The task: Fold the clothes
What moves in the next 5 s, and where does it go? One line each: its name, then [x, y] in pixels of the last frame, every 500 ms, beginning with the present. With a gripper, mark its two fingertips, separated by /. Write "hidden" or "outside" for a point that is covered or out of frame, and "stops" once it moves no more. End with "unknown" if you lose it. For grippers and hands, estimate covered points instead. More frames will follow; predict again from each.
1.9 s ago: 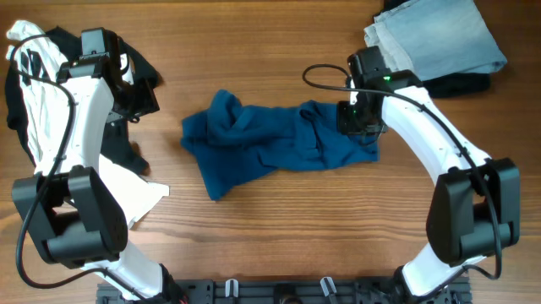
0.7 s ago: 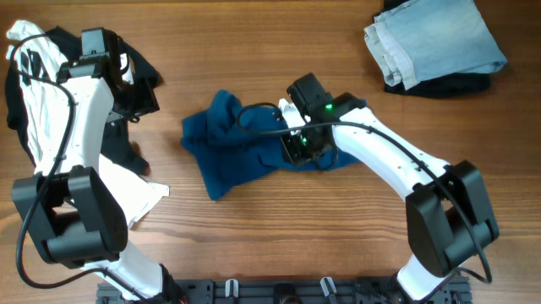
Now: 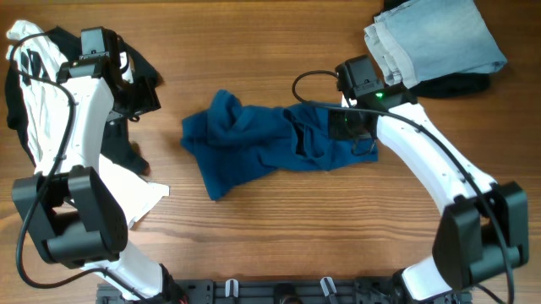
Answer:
dark blue shirt: [269, 141] [269, 142] [271, 142] [272, 142] [274, 142] [271, 141] [258, 139] [241, 138] [268, 136] [276, 139] [278, 143]
robot's left gripper: [131, 112]/[156, 104] [131, 112]/[157, 103] [141, 123]/[177, 112] [181, 140]/[209, 138] [197, 134]/[219, 132] [213, 126]/[213, 126] [165, 106]/[165, 105] [199, 104]/[199, 104] [278, 97]/[278, 97] [311, 109]/[311, 109] [304, 90]/[334, 105]
robot's right gripper: [336, 127]/[344, 127] [294, 151]/[303, 148] [293, 129]/[327, 121] [303, 128]/[341, 122] [303, 127]/[341, 121] [304, 127]/[339, 122] [313, 122]/[313, 122] [301, 139]/[301, 139] [304, 137]/[304, 137] [309, 123]/[309, 123] [348, 71]/[348, 72]

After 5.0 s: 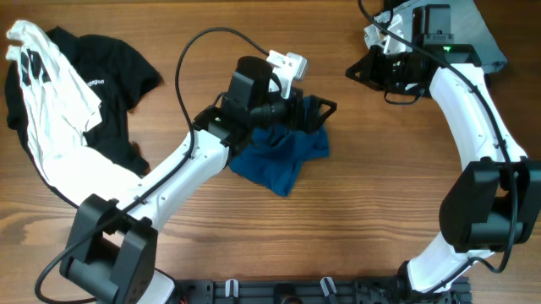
dark blue shirt: [278, 143] [276, 137] [276, 137] [284, 125] [294, 115] [297, 114] [292, 117] [298, 67] [352, 48] [405, 29] [428, 22]
robot's left gripper: [304, 90]/[334, 105] [187, 24]/[221, 21] [179, 73]/[212, 63] [179, 73]/[212, 63] [179, 73]/[212, 64] [180, 75]/[213, 65] [179, 75]/[212, 65] stops
robot's right gripper: [348, 71]/[348, 72] [324, 89]/[343, 93] [298, 113]/[315, 109] [305, 102]/[305, 102] [325, 77]/[325, 77] [318, 93]/[350, 89] [311, 106]/[321, 106] [312, 57]/[313, 57] outside outside [463, 34]/[472, 57]

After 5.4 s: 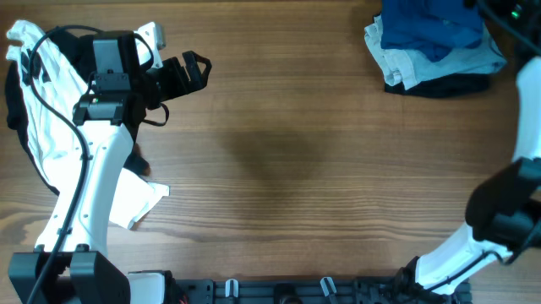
robot's left gripper: [174, 75]/[208, 64] [170, 76]/[205, 64] [170, 76]/[205, 64] [170, 76]/[205, 64] [170, 76]/[205, 64] [169, 76]/[205, 64] [169, 76]/[205, 64] [169, 76]/[205, 64] [169, 76]/[205, 64] [157, 88]/[196, 82] [157, 154]/[196, 157]
robot's right gripper: outside [425, 19]/[461, 24] [443, 9]/[484, 15] outside [495, 6]/outside [388, 135]/[443, 124] [374, 162]/[422, 152] stops

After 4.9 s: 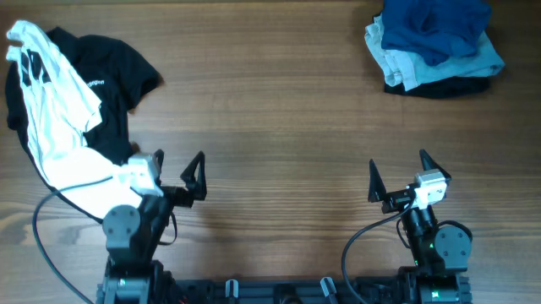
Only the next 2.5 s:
robot's left gripper: [162, 150]/[200, 153] [150, 155]/[190, 157] [152, 161]/[191, 162] stops

